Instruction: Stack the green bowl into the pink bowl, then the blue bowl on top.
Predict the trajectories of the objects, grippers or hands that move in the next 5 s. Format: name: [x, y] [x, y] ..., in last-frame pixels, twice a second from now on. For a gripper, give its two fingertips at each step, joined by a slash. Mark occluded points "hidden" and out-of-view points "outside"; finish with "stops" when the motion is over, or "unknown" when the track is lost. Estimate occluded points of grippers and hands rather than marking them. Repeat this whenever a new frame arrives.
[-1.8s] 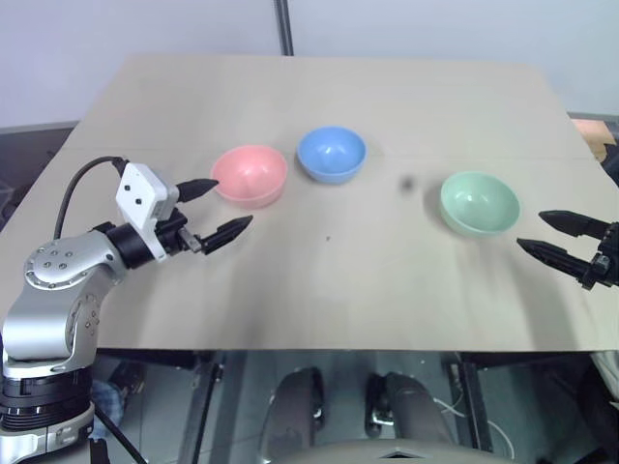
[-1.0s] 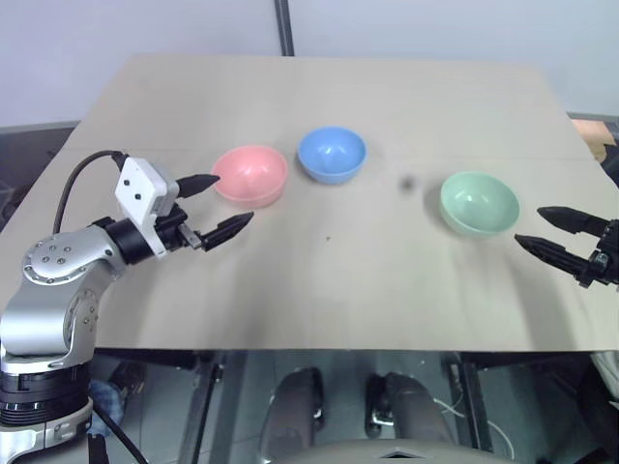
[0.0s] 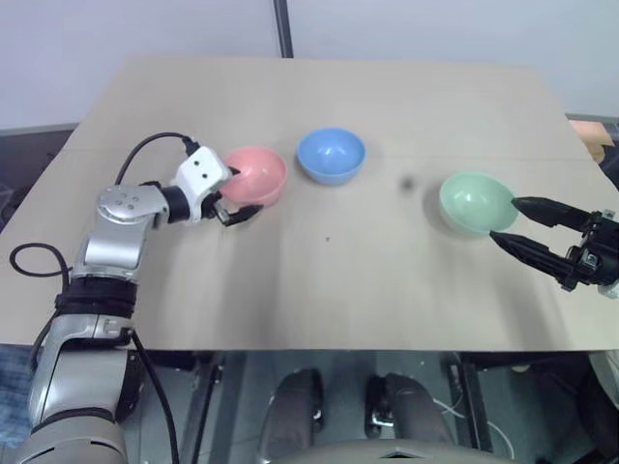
pink bowl: [250, 177] [250, 177] [292, 192] [335, 208] [371, 220] [366, 218] [361, 216] [358, 216] [356, 216] stops
green bowl: [479, 204] [479, 204] [479, 204] [479, 204] [479, 204] [479, 204] [479, 204] [479, 203] [481, 200] [480, 199] [384, 178]
left gripper: [241, 171]/[264, 205] [272, 189]/[278, 209] [307, 209]/[306, 228] [342, 229]/[334, 247] [376, 236]/[358, 263] [320, 202]/[314, 232] [263, 169]/[269, 200] [240, 163]/[249, 196] [238, 171]/[244, 203] [236, 178]/[241, 211] [238, 170]/[245, 202]
right gripper: [511, 201]/[489, 233] [512, 199]/[490, 232] [509, 196]/[487, 229] [505, 194]/[483, 226] [503, 191]/[481, 224] [500, 190]/[477, 219] [496, 188]/[473, 215] [487, 191]/[467, 216] [477, 199]/[463, 220] [467, 208]/[458, 227] [379, 197]/[371, 218]

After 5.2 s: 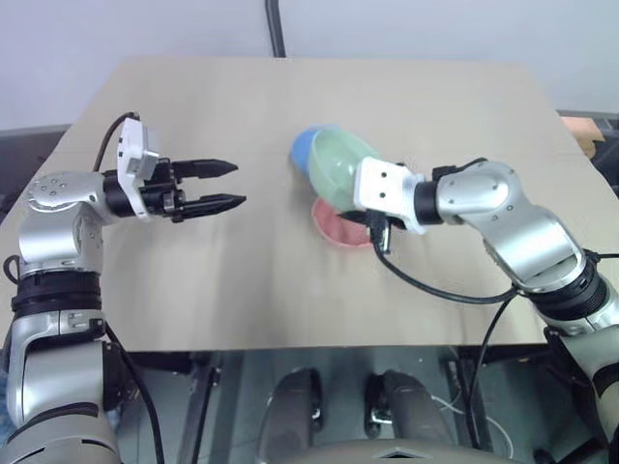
pink bowl: [351, 216] [351, 218] [351, 218] [351, 218] [351, 218] [354, 218] [355, 218] [359, 219] stops
green bowl: [346, 170] [352, 210] [350, 213] [350, 213] [351, 213] [353, 213] [353, 212] [357, 212] [358, 212] [360, 212] [363, 212]
blue bowl: [323, 154] [323, 154] [323, 154] [323, 154] [323, 154] [323, 154] [325, 154] [329, 154] [326, 149] [316, 138] [322, 122]
left gripper: [239, 167]/[247, 198] [242, 170]/[250, 201] [243, 170]/[251, 201] [243, 165]/[253, 194] [246, 161]/[257, 191] [261, 160]/[271, 189] [278, 155]/[284, 186] [303, 162]/[304, 191] [309, 160]/[306, 183] [301, 141]/[296, 158] [305, 119]/[298, 135]
right gripper: [344, 193]/[337, 215] [331, 207]/[328, 238] [322, 174]/[317, 209] [321, 132]/[307, 149] [350, 108]/[335, 140] [443, 188]/[428, 214] [467, 192]/[453, 223] [468, 192]/[454, 225] [475, 188]/[460, 222] [478, 182]/[461, 217] [479, 178]/[462, 214]

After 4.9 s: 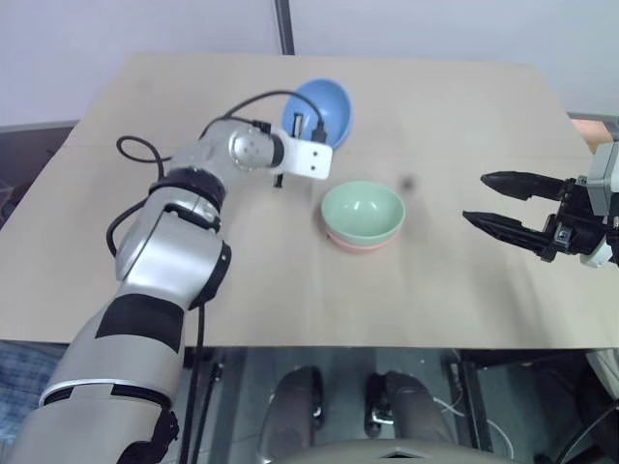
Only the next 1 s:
blue bowl: [316, 115] [345, 152] [373, 188]
left gripper: [299, 113]/[292, 129] [330, 141]/[319, 162] [362, 169]/[346, 195]

